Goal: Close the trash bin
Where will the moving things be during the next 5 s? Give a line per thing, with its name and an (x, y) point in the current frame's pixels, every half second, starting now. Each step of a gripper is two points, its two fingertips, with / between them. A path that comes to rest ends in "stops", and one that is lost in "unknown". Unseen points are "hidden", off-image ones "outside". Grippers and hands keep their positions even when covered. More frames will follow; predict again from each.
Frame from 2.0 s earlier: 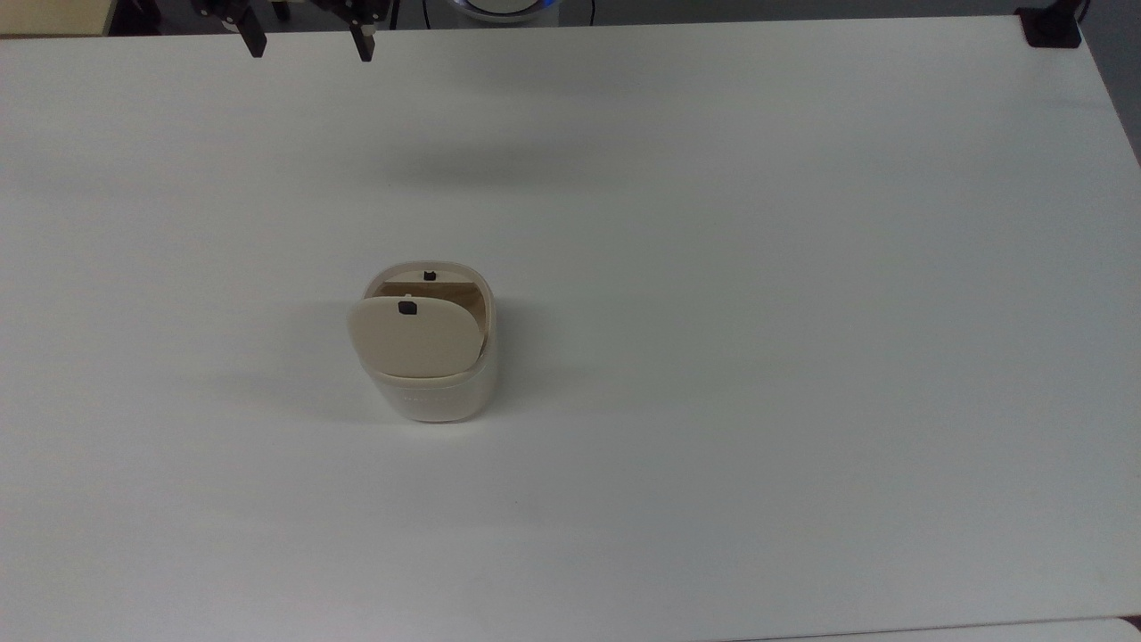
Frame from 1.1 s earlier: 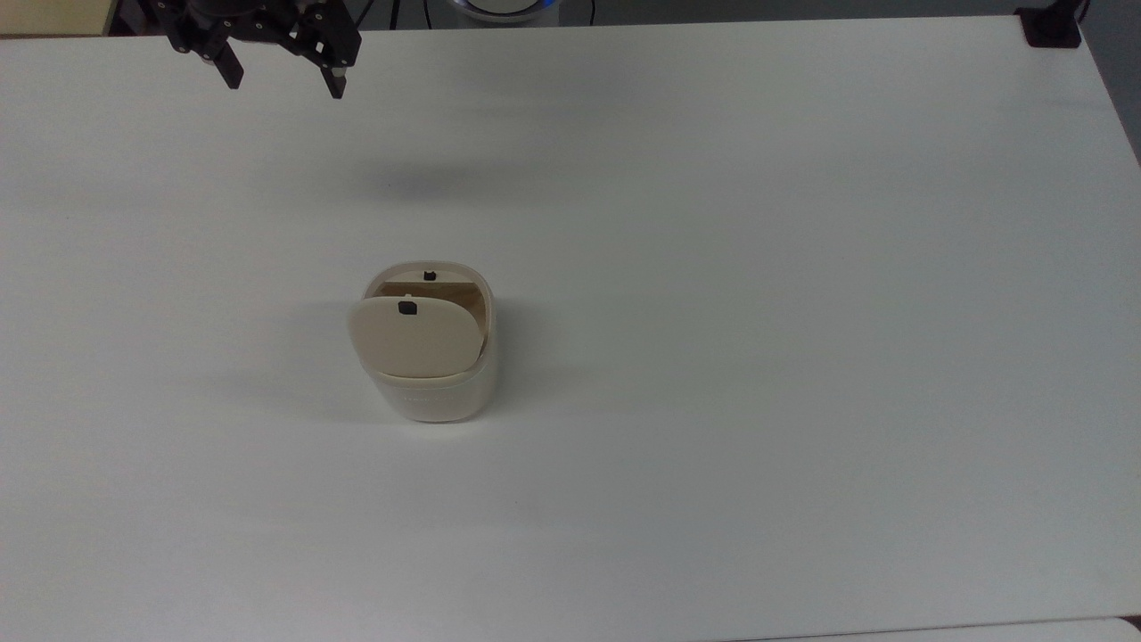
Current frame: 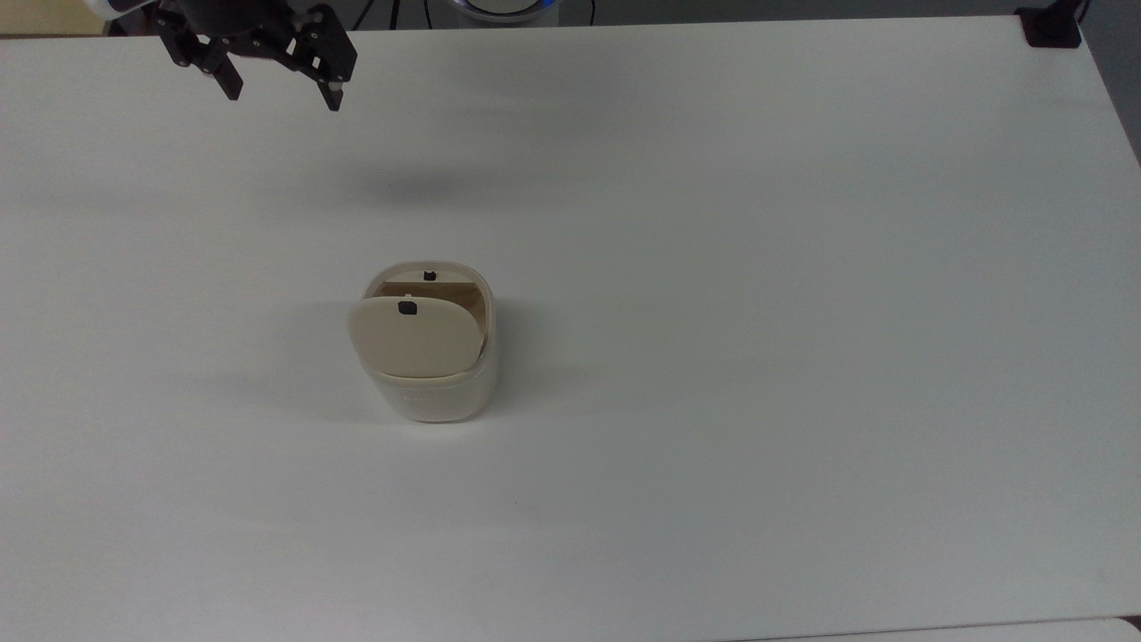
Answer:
gripper: (246, 100)/(337, 109) (249, 88)/(339, 94) (299, 137)/(301, 137) (383, 297)/(385, 297) (411, 323)/(412, 323) (420, 296)/(421, 296) (449, 306)/(449, 306) (448, 310)/(449, 310) (407, 179)/(421, 179) (363, 112)/(454, 113) (353, 74)/(453, 77)

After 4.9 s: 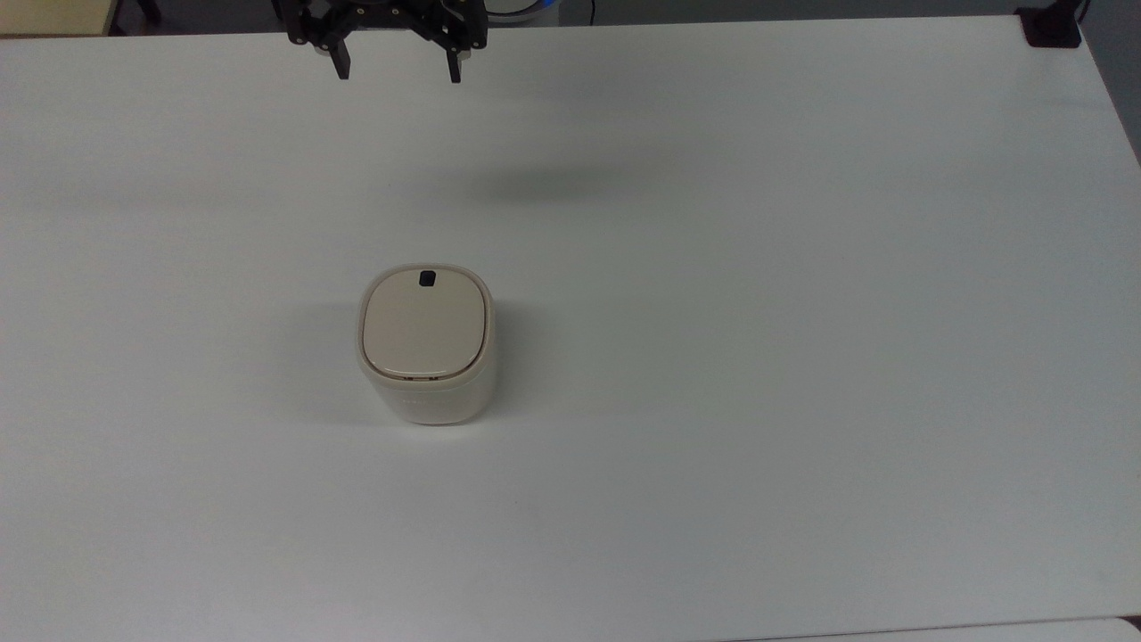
gripper: (353, 77)/(453, 80) (352, 57)/(450, 62) (351, 51)/(447, 68) (351, 58)/(447, 75) (361, 59)/(458, 75) (383, 65)/(481, 78) (404, 82)/(501, 93) (401, 82)/(498, 94) stops

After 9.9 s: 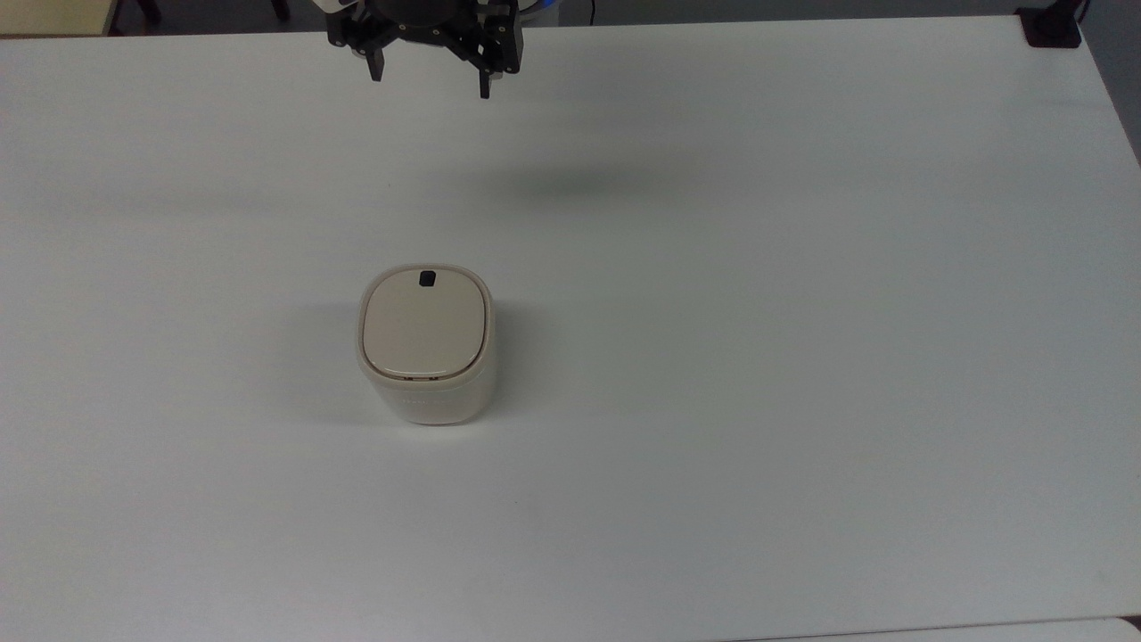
gripper: (386, 79)/(483, 94) (381, 79)/(478, 94) (381, 79)/(478, 94) (382, 91)/(477, 106) (369, 120)/(462, 136) (371, 132)/(464, 148) (369, 126)/(466, 142) (397, 119)/(492, 132) (387, 113)/(482, 127) stops

